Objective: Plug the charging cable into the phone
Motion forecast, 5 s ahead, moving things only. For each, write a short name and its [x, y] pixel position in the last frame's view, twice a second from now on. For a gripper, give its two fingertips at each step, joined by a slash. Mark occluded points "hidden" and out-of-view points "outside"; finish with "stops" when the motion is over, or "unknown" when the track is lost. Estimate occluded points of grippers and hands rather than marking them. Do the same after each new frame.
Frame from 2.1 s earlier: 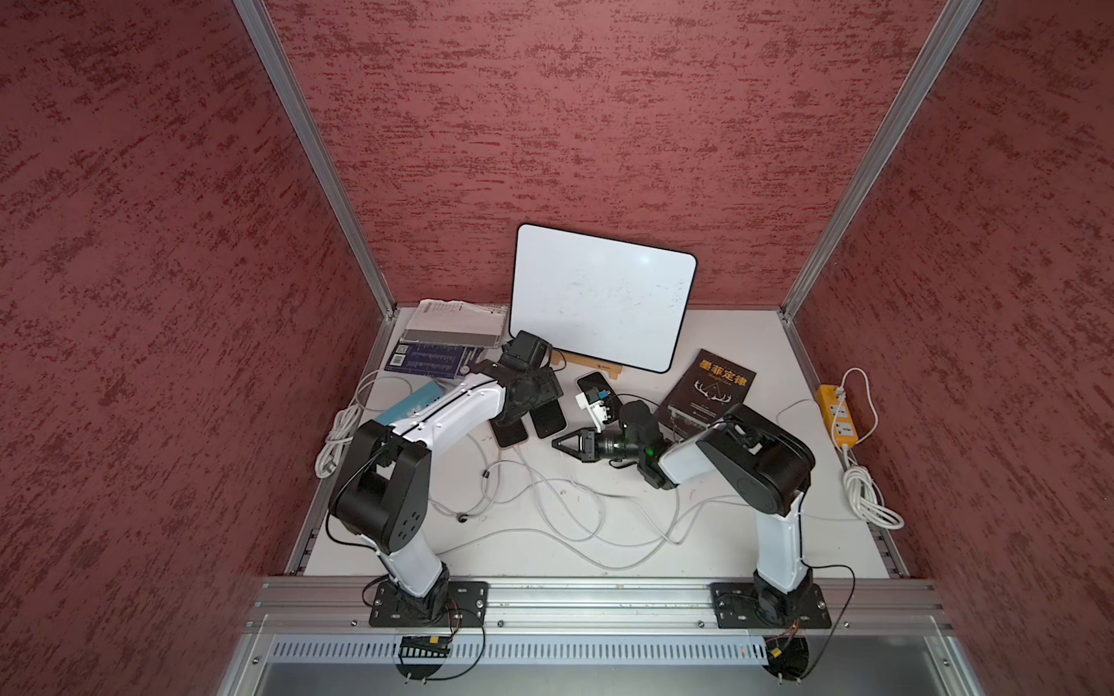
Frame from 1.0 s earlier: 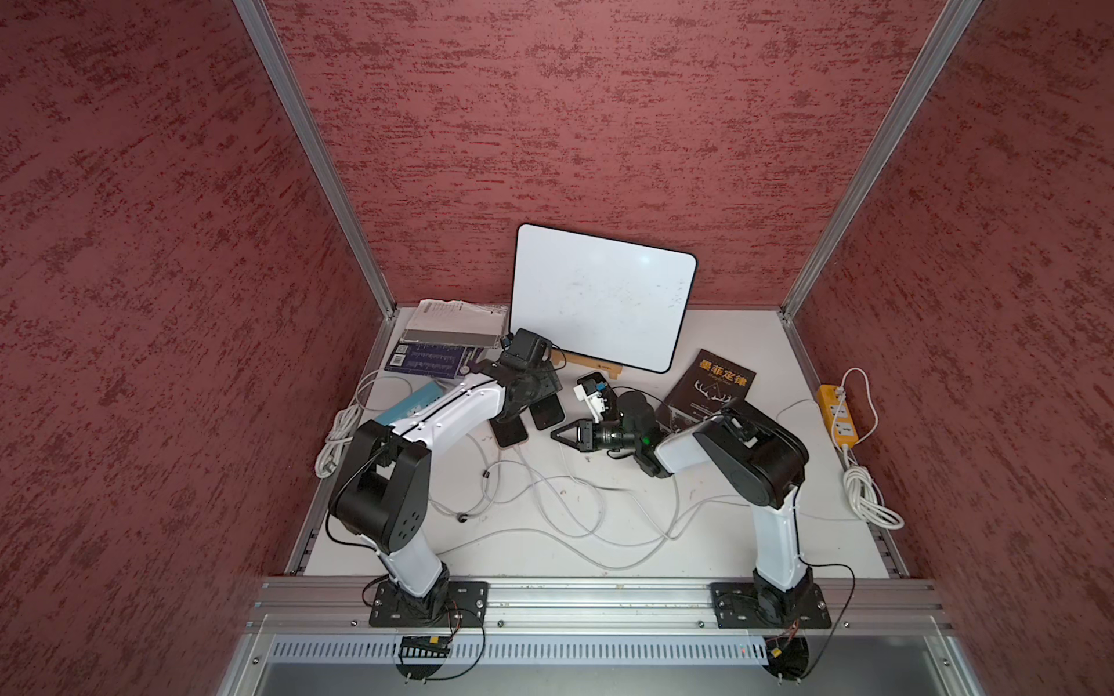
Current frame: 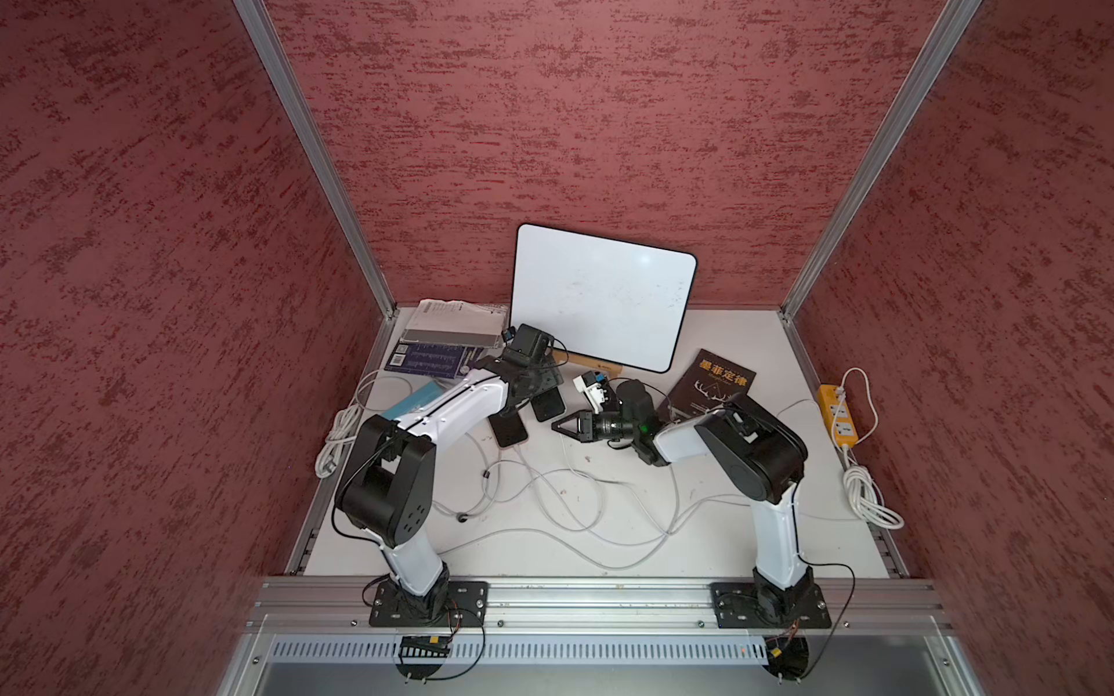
black smartphone: [543, 397] [541, 393] [542, 394] [543, 401] [542, 418] [527, 420] stops
robot's left gripper: [527, 389]/[556, 376] [527, 385]/[556, 372] [527, 386]/[556, 373] [527, 391]/[556, 377] [526, 411]/[555, 398] [503, 420]/[531, 403] stops
robot's right gripper: [554, 422]/[555, 422] [553, 418]/[554, 418] [554, 419]/[554, 418] [555, 420]/[557, 419] [566, 410]/[574, 409] [548, 444]/[565, 436] [551, 445]/[567, 436] [551, 442]/[564, 435] [554, 440]/[563, 435] [557, 439]/[561, 437] [570, 450]/[574, 447]

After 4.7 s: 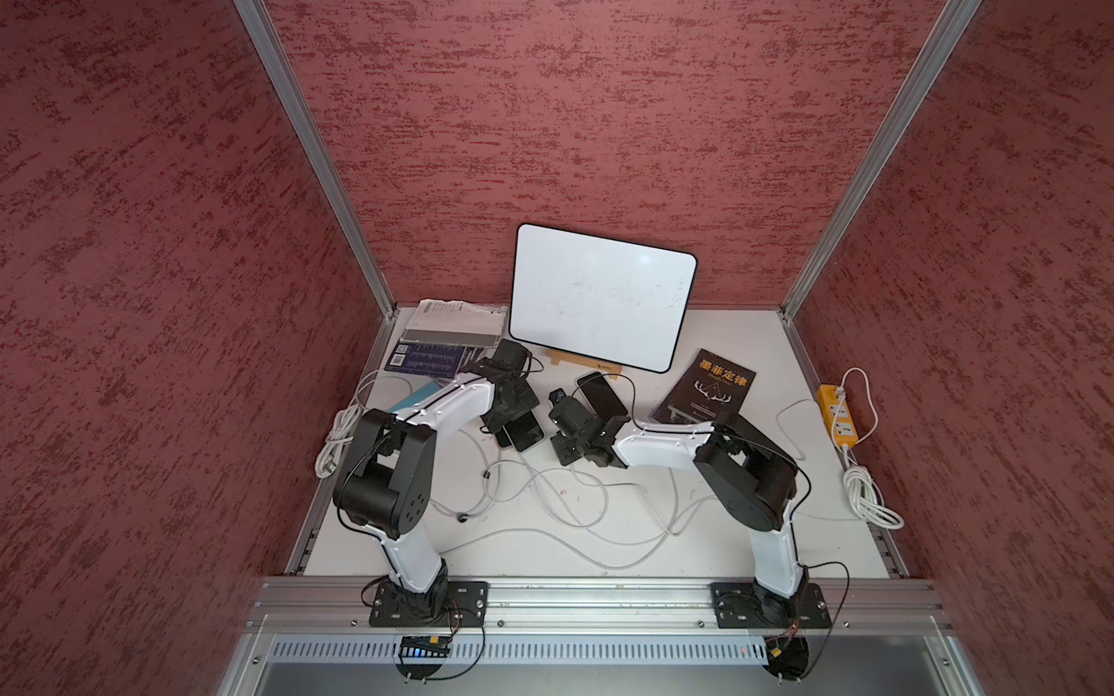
robot's left gripper: [501, 421]/[529, 404] [505, 421]/[532, 403] [512, 417]/[538, 399] [517, 413]/[543, 395] [519, 409]/[545, 391] stops

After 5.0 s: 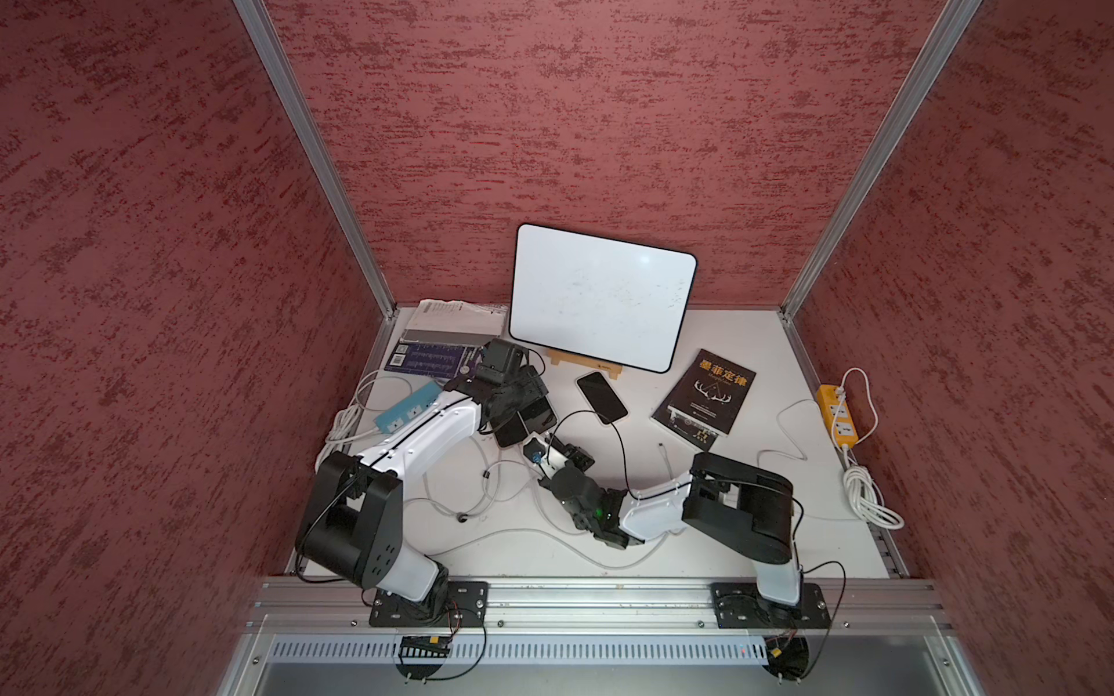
robot's right gripper: [549, 440]/[553, 437] [549, 439]/[553, 436] [551, 437]/[555, 434] [551, 434]/[555, 431] [549, 433]/[553, 430] [547, 423]/[550, 421] [545, 425]/[549, 422] [538, 431]/[549, 422] [534, 440]/[556, 419] [567, 451]/[590, 434] [554, 430]/[567, 428]

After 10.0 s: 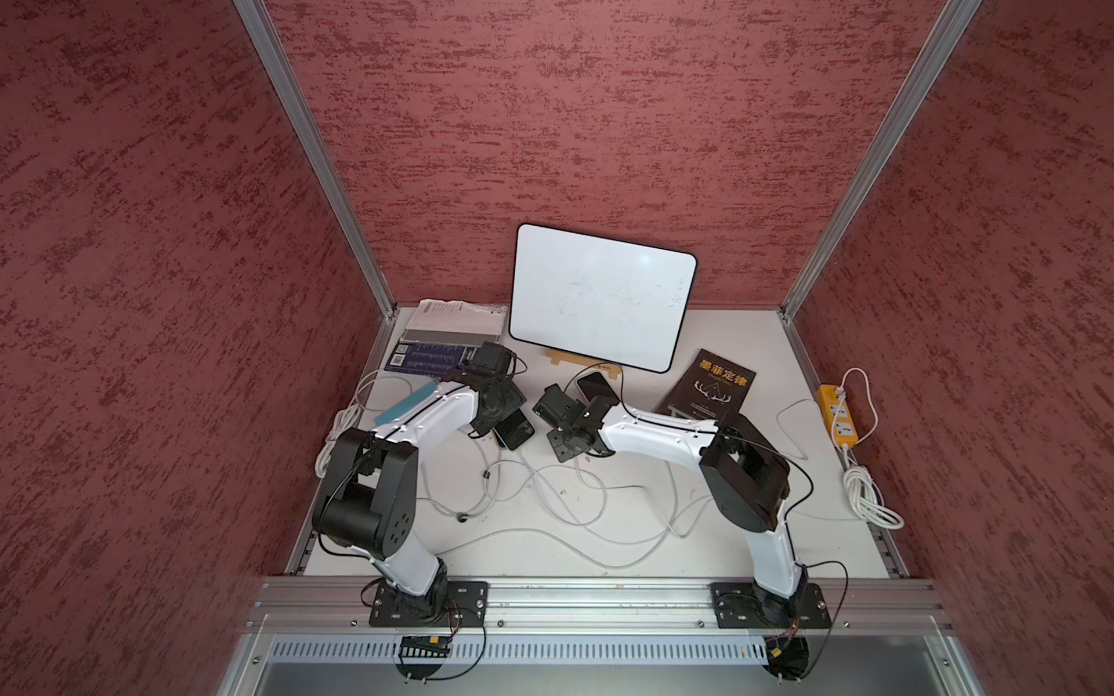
black smartphone: [508, 423] [508, 423] [508, 423] [509, 423] [511, 422] [519, 417] [523, 415] stops
robot's left gripper: [490, 422]/[515, 401] [489, 422]/[515, 401] [489, 422]/[515, 402] [489, 422]/[515, 402] [491, 422]/[517, 401] [502, 413]/[527, 394] [510, 408]/[536, 390] stops
robot's right gripper: [563, 444]/[576, 437] [565, 448]/[576, 442] [567, 447]/[575, 442] [572, 443]/[575, 441] [574, 445]/[577, 444] [557, 455]/[559, 455] [550, 451]/[552, 451] [549, 452]/[550, 451] [546, 447]/[548, 446] stops

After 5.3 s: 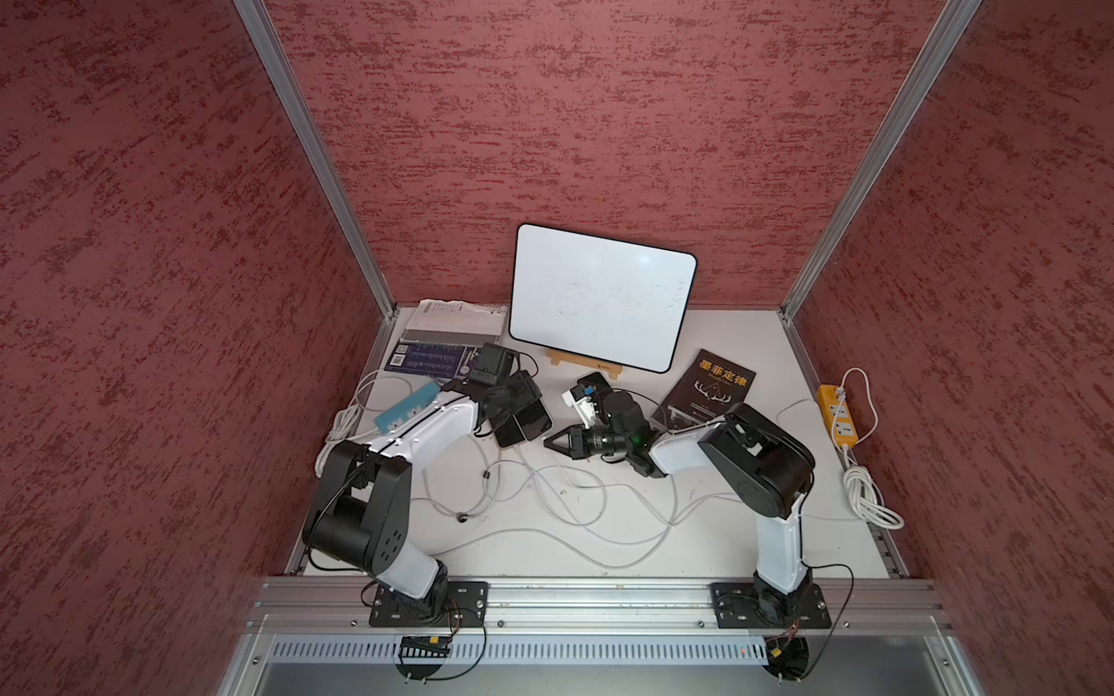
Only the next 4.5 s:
robot's left gripper: [513, 408]/[538, 390] [513, 404]/[538, 386] [514, 400]/[540, 383] [514, 395]/[540, 378] [516, 392]/[542, 376] [517, 392]/[543, 375] [519, 393]/[544, 376] [519, 408]/[545, 392] [533, 405]/[561, 392] [526, 413]/[556, 400]
robot's right gripper: [545, 441]/[547, 441] [545, 435]/[546, 435] [545, 430]/[546, 430] [545, 425]/[546, 425] [547, 421]/[549, 421] [548, 421]/[550, 420] [549, 421]/[552, 420] [566, 413]/[575, 410] [587, 419]/[600, 416] [592, 404]/[619, 399]

